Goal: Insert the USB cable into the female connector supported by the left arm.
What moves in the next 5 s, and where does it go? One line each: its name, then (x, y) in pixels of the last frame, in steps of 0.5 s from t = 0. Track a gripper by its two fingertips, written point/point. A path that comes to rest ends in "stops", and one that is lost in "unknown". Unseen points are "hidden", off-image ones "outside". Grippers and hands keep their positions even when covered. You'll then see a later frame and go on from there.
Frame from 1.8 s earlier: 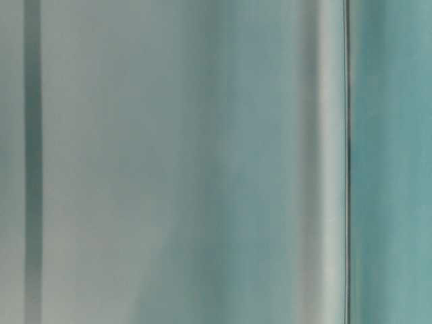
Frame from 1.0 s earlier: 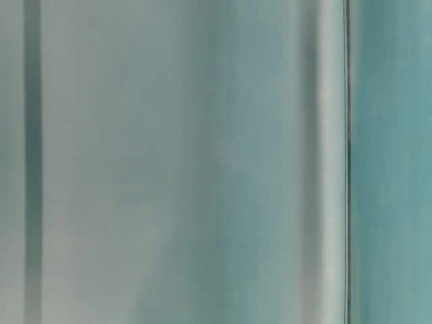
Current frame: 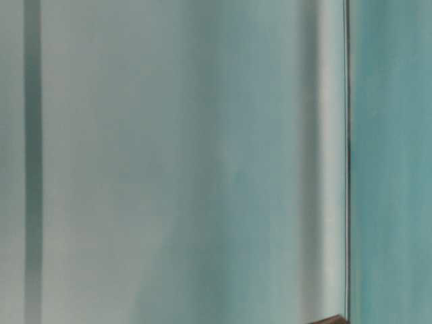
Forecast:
left gripper: (343, 318)/(385, 323) (376, 264)/(420, 292) outside outside outside outside outside outside outside outside outside

